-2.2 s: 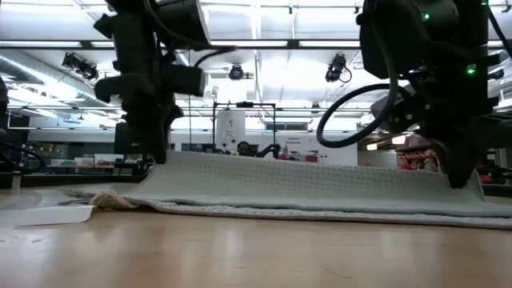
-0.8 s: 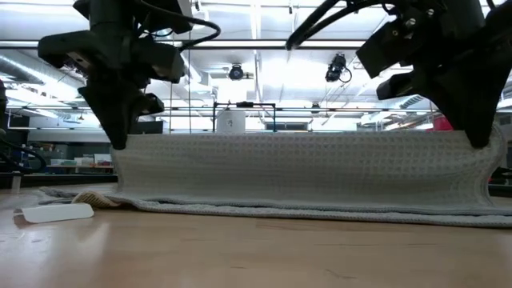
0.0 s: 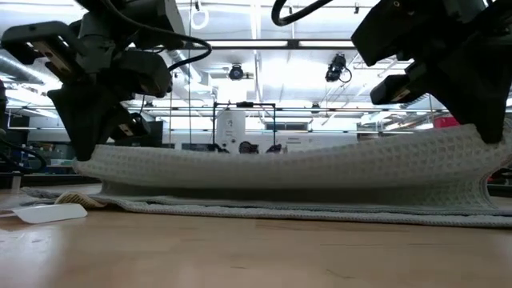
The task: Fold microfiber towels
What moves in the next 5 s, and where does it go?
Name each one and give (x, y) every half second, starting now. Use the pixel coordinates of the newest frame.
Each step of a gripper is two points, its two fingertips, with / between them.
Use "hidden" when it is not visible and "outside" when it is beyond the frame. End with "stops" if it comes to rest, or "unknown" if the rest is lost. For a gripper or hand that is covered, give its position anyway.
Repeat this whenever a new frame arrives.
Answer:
grey waffle microfiber towel: (292, 184) (288, 187) (288, 194) (283, 197) (279, 200) (276, 202) (274, 201) stops
robot's left gripper: (86, 160)/(85, 160) (82, 157)/(81, 157) (63, 180)/(62, 180) (67, 180)/(64, 178) (73, 181)/(53, 169) (68, 181)/(37, 160) (85, 163)/(56, 142) (124, 134)/(105, 118) (129, 135)/(111, 120) (140, 132)/(123, 118) (142, 132)/(128, 118)
robot's right gripper: (492, 143)/(492, 143) outside outside outside outside outside/(492, 196) outside/(477, 199) (491, 198)/(449, 189) outside/(477, 191) (498, 159)/(459, 150) (510, 117)/(478, 122)

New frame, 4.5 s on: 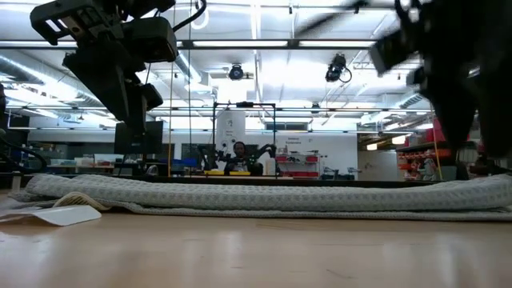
robot's left gripper: (140, 132)/(123, 118) (142, 132)/(128, 118) (144, 124)/(125, 109) (120, 125)/(93, 110) (121, 126)/(96, 112) (121, 126)/(98, 111) (99, 160)/(77, 150) (103, 162)/(82, 143) (74, 131)/(73, 130) (72, 210)/(71, 210) (71, 211)/(71, 211)
robot's right gripper: (498, 159)/(459, 150) (510, 117)/(478, 122) (467, 151)/(478, 145) outside (490, 158)/outside (495, 184)/outside (485, 179)/outside (486, 179)/outside (486, 180)/outside (480, 175)/outside (499, 175)/outside

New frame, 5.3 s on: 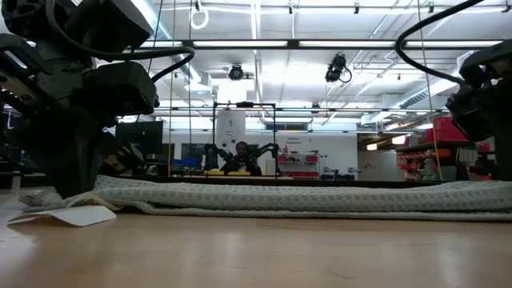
grey waffle microfiber towel: (272, 199) (272, 199) (275, 199) (277, 198) (280, 197) (282, 195) (277, 192) (261, 188) (247, 181) (222, 181) (194, 182)
robot's right gripper: (507, 183)/outside (493, 192)/outside (472, 198)/outside (467, 200)/(504, 236) (494, 227)/(495, 228) (494, 198)/(495, 199) (466, 171)/(467, 171) (400, 139)/(400, 140) (316, 122)/(317, 123) (227, 125)/(227, 126) (165, 123)/(165, 124)

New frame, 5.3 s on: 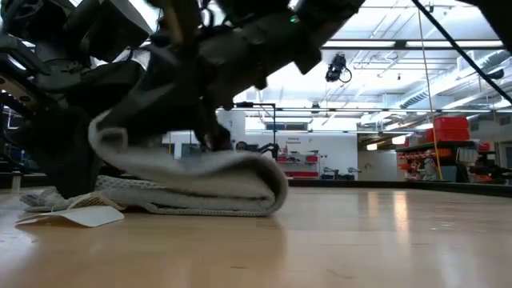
grey waffle microfiber towel: (178, 182) (168, 185) (163, 184) (159, 184) (157, 186) (155, 188) (153, 189) (151, 190) stops
robot's left gripper: (73, 209)/(73, 209) (78, 209)/(78, 209) (78, 210)/(77, 210) (92, 153)/(82, 147) (104, 115)/(88, 100) (117, 145)/(104, 134) (115, 175)/(105, 170) (114, 176)/(103, 170) (112, 180)/(101, 175) (105, 189)/(94, 184) (114, 177)/(102, 169)
robot's right gripper: (105, 127)/(106, 128) (101, 152)/(102, 153) (81, 129)/(114, 169) (79, 127)/(111, 167) (82, 133)/(115, 170) (112, 99)/(143, 130) (182, 141)/(184, 142) (218, 203)/(218, 203) (193, 104)/(209, 119) (299, 149)/(329, 176) (278, 167)/(316, 211)

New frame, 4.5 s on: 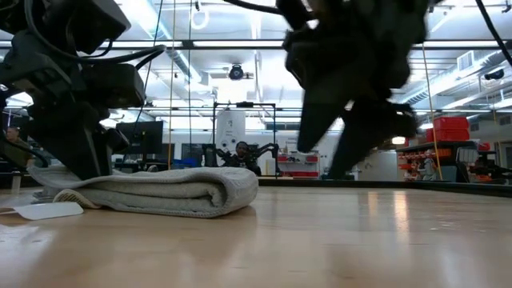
robot's left gripper: (105, 189)/(94, 184) (114, 177)/(102, 169) (107, 199)/(95, 192) (107, 205)/(94, 197) (113, 196)/(99, 186) (114, 195)/(100, 185) (114, 194)/(100, 184) (114, 194)/(100, 184) (114, 194)/(100, 184) (115, 199)/(101, 190) (113, 199)/(100, 190)
robot's right gripper: (299, 149)/(329, 176) (278, 167)/(316, 211) (246, 149)/(279, 192) (250, 151)/(285, 195) (212, 108)/(237, 152) (274, 177)/(310, 209) (285, 178)/(329, 217) (219, 174)/(258, 224) (224, 189)/(236, 205) (218, 183)/(220, 186) (175, 129)/(177, 132)

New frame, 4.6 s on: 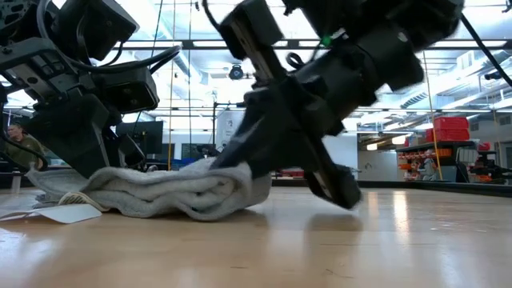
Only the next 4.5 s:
grey waffle microfiber towel: (154, 191) (151, 190) (148, 189) (146, 188) (142, 187) (136, 185) (136, 185) (143, 179) (146, 174) (142, 166)
robot's left gripper: (115, 199)/(101, 189) (113, 199)/(100, 190) (102, 194)/(88, 184) (117, 127)/(116, 126) (125, 153)/(124, 153) (144, 159)/(144, 159) (142, 171)/(142, 171) (141, 221)/(141, 221) (144, 223)/(144, 223) (164, 175)/(164, 175)
robot's right gripper: (208, 176)/(210, 179) (164, 112)/(166, 114) (224, 172)/(226, 174) (224, 172)/(226, 174) (218, 166)/(220, 168) (209, 157)/(211, 159) (209, 158)/(211, 160) (195, 143)/(197, 145) (166, 112)/(168, 115) (153, 88)/(155, 91)

